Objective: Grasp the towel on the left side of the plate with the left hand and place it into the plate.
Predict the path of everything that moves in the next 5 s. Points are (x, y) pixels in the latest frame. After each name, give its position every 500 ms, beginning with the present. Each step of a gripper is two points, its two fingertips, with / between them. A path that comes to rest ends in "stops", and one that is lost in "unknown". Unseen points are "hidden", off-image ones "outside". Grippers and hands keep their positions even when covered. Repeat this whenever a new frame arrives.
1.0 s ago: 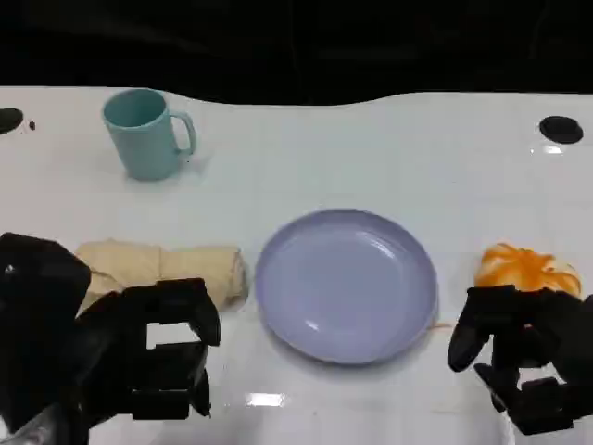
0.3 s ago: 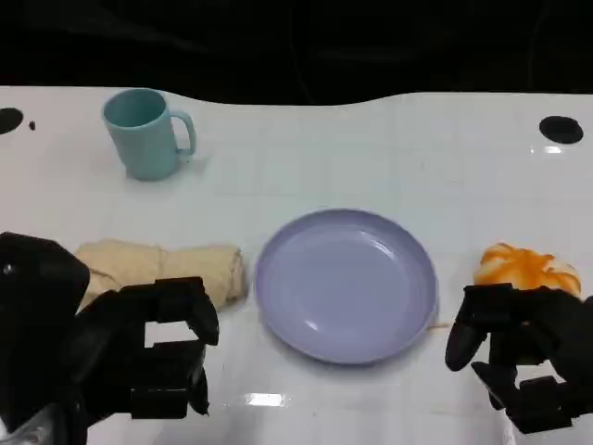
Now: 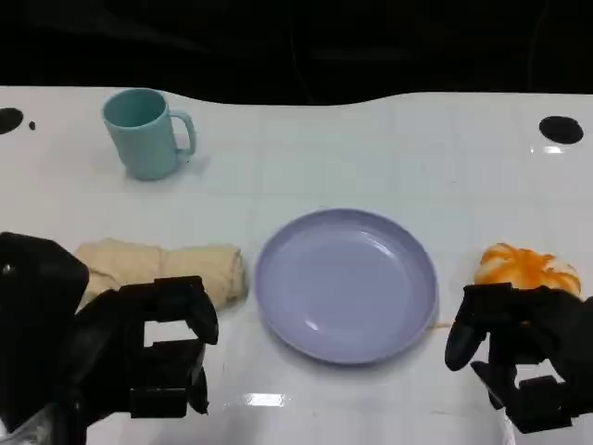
rolled beige towel: (159, 276) (159, 276) (159, 276) (159, 276) (158, 277) (149, 283) (166, 265) (213, 240) (300, 248) (336, 254) (339, 258)
left gripper: (203, 346)/(213, 343) (209, 324)/(233, 299) (212, 319)/(225, 219) (193, 312)/(209, 222) (177, 306)/(194, 230) (170, 306)/(189, 254) (185, 296)/(205, 239) (230, 277)/(250, 214) (315, 287)/(336, 225) (340, 289)/(365, 229) (326, 285)/(355, 229)

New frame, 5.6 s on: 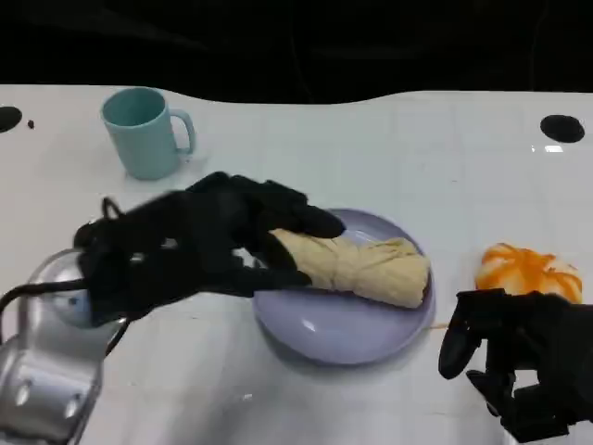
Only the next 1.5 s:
left gripper: (309, 280)/(344, 229) (232, 283)/(270, 278) (209, 314)/(225, 311) (195, 319)/(210, 315)

